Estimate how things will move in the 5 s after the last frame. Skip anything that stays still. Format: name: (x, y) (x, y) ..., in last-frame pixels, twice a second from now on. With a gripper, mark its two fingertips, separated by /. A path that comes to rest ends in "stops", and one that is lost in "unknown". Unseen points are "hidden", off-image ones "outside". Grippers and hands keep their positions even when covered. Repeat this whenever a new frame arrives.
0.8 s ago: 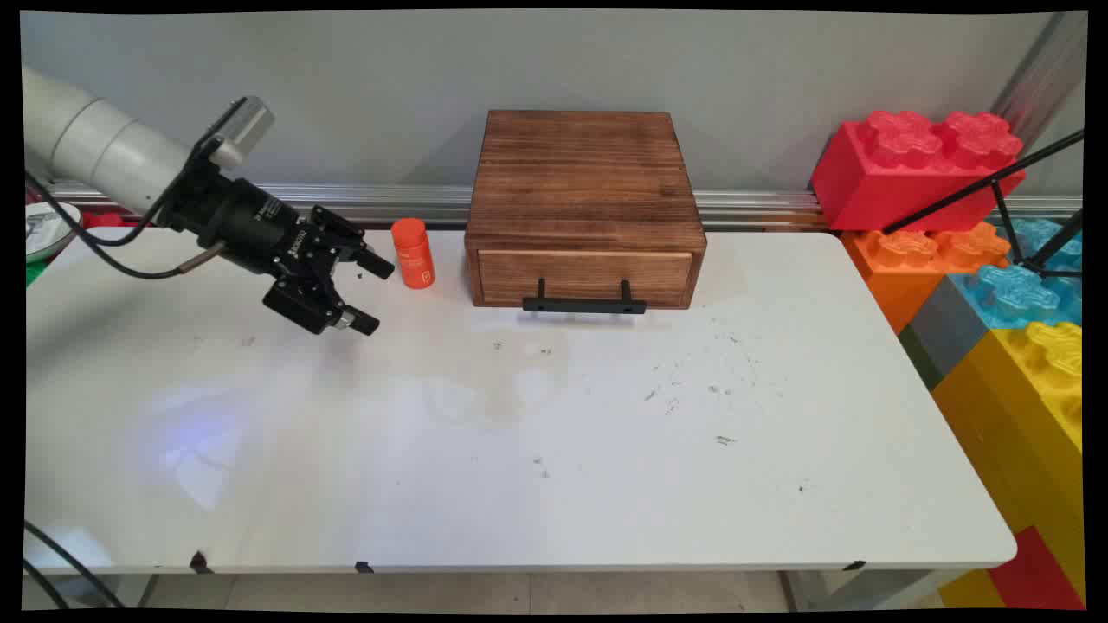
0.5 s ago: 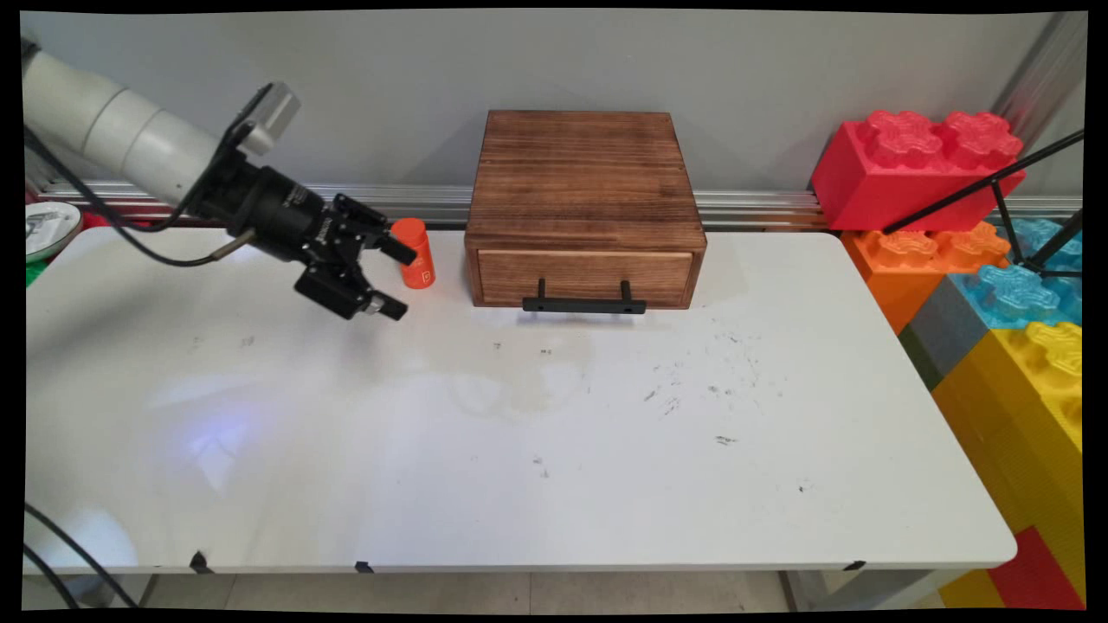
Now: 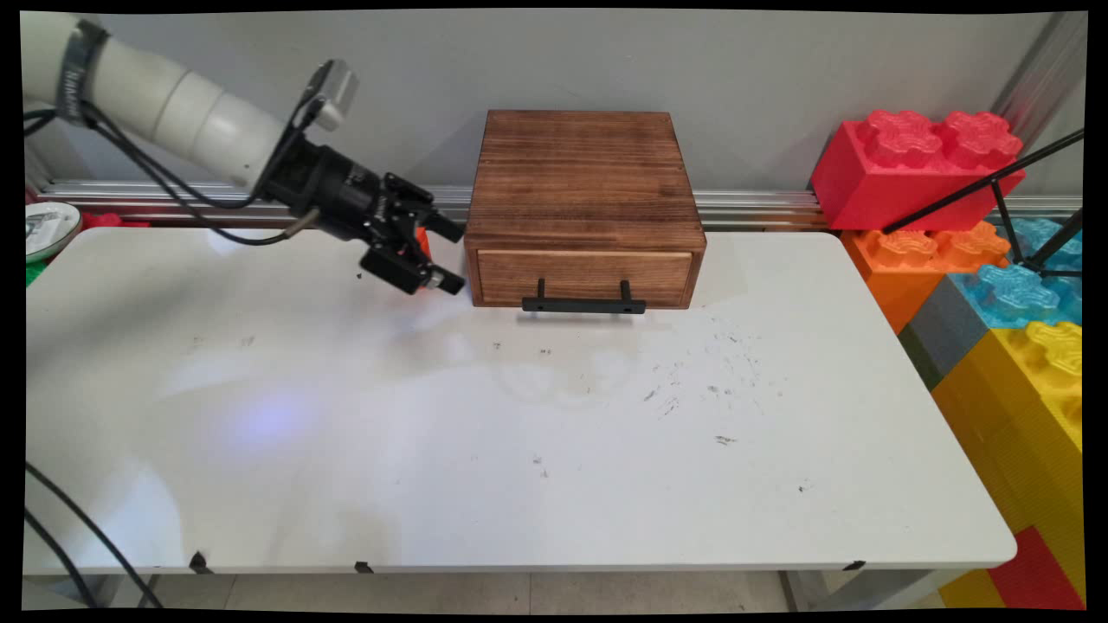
wooden drawer with black handle: (583, 277) (583, 277) (583, 277) (583, 277) (583, 277) (583, 277) (584, 283) (585, 291) (586, 303) (588, 316) (589, 328)
black robot gripper: (460, 234)/(459, 287) (498, 242)/(502, 294) (534, 263)/(542, 317) (562, 278)/(570, 331) (573, 288)/(581, 342) (580, 298)/(589, 351) (583, 313)/(592, 368) (585, 329)/(595, 386) (585, 354)/(596, 414) (585, 380)/(596, 444) (584, 406)/(594, 473)

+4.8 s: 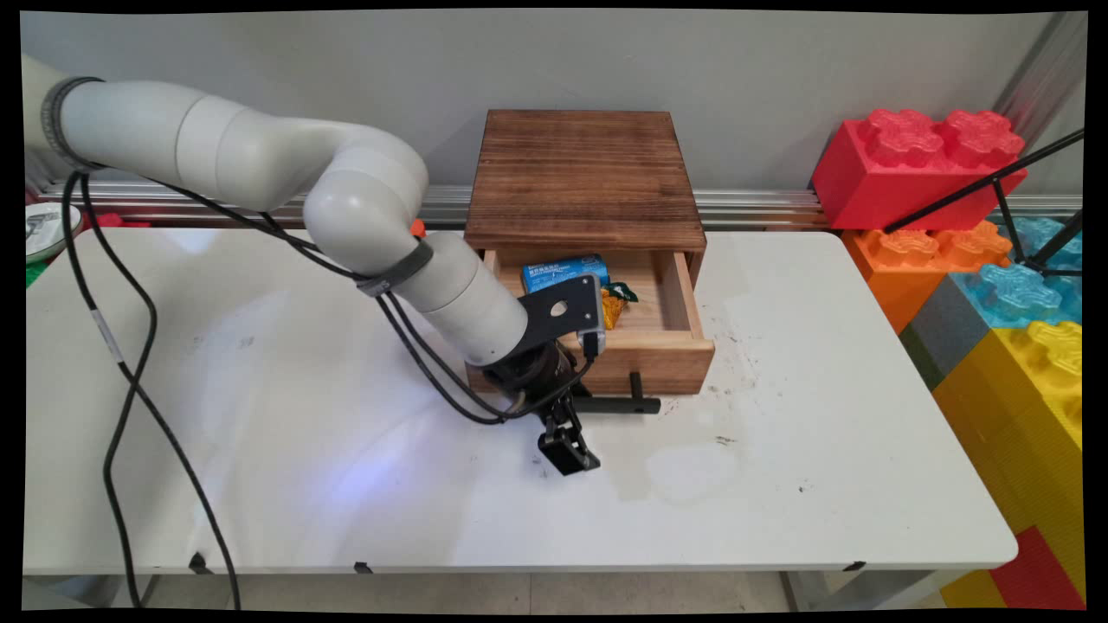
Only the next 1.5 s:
wooden drawer with black handle: (589, 324) (590, 335) (592, 347) (594, 358)
black robot gripper: (585, 396)/(596, 462) (583, 420)/(591, 490) (580, 443)/(587, 519) (578, 466)/(583, 545)

